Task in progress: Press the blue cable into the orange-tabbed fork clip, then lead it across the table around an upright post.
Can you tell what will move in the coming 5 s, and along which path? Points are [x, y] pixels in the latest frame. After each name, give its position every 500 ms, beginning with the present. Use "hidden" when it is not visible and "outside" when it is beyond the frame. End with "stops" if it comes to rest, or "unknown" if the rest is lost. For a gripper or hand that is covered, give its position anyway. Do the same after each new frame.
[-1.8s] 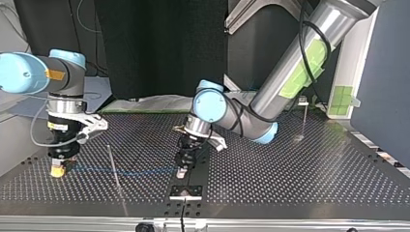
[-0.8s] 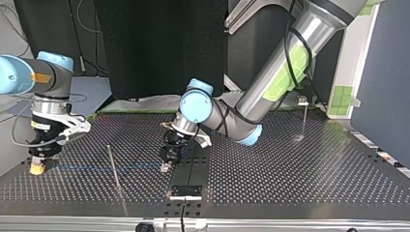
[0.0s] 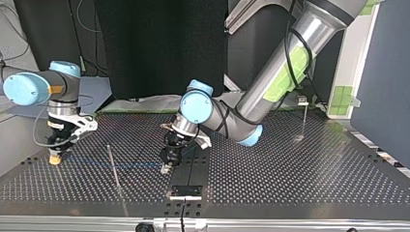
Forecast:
blue cable: [119, 165] [124, 165] [124, 166] [125, 168] [126, 170] [127, 169] [128, 169] [129, 168] [131, 160] stops
robot's left gripper: [165, 172] [165, 171] [171, 167] [180, 164] [183, 166] [188, 167] stops
robot's right gripper: [61, 156] [80, 145] [87, 140] [87, 134] [88, 129] [92, 124] [102, 112] [110, 104] [117, 95] stops

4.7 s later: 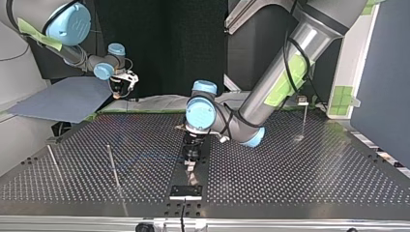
blue cable: [131, 157] [131, 157] [130, 152] [133, 138] [144, 114] [152, 94] [147, 97] [140, 104] [140, 101] [142, 98] [145, 94]
robot's left gripper: [189, 167] [189, 166] [187, 162] [174, 157] [158, 166] [143, 174] [121, 171] [114, 157] [117, 144] [123, 128] [142, 129]

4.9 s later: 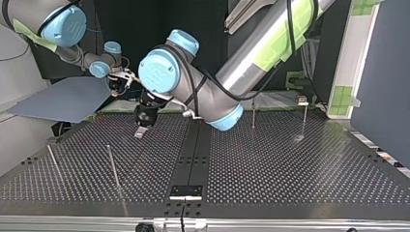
blue cable: [144, 95] [147, 92] [149, 90] [153, 87] [158, 83] [168, 81] [180, 83] stops
robot's left gripper: [139, 130] [153, 125] [163, 128] [170, 140] [187, 139] [220, 154] [238, 157] [245, 148] [240, 134] [237, 117] [242, 104]
robot's right gripper: [116, 92] [117, 91] [117, 91] [118, 92] [121, 99] [127, 108] [139, 115] stops

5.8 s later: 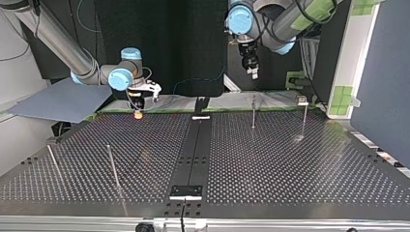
robot's left gripper: [253, 75] [255, 62] [258, 63] [256, 80] [249, 79] [241, 80] [245, 80] [252, 76] [260, 75] [262, 76] [255, 77]
robot's right gripper: [139, 113] [140, 113] [140, 113] [139, 114] [139, 114] [139, 114] [139, 114] [139, 114] [139, 114] [140, 114] [152, 119]

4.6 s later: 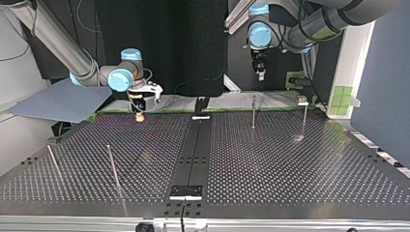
blue cable: [183, 83] [191, 83] [200, 80] [206, 76] [215, 75] [213, 75] [211, 76] [214, 77] [218, 78] [220, 79] [222, 80]
robot's left gripper: [260, 76] [254, 77] [246, 82] [239, 81] [232, 83] [247, 87] [250, 84] [236, 81] [235, 81] [233, 81] [232, 84]
robot's right gripper: [141, 116] [155, 118] [173, 109] [191, 104] [209, 93] [195, 98] [183, 105] [199, 100] [201, 99] [203, 102] [206, 101]

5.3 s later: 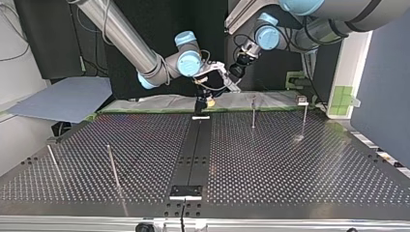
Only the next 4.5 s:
blue cable: [224, 81] [226, 83] [228, 85] [230, 87] [232, 89] [234, 91] [240, 91] [246, 89] [250, 88] [252, 90]
robot's left gripper: [232, 82] [222, 85] [222, 90] [225, 93] [225, 93] [231, 96] [251, 98] [258, 88] [268, 81] [274, 94]
robot's right gripper: [210, 101] [214, 99] [215, 99] [215, 99] [215, 99] [215, 98] [216, 95] [216, 96] [216, 96] [213, 98]

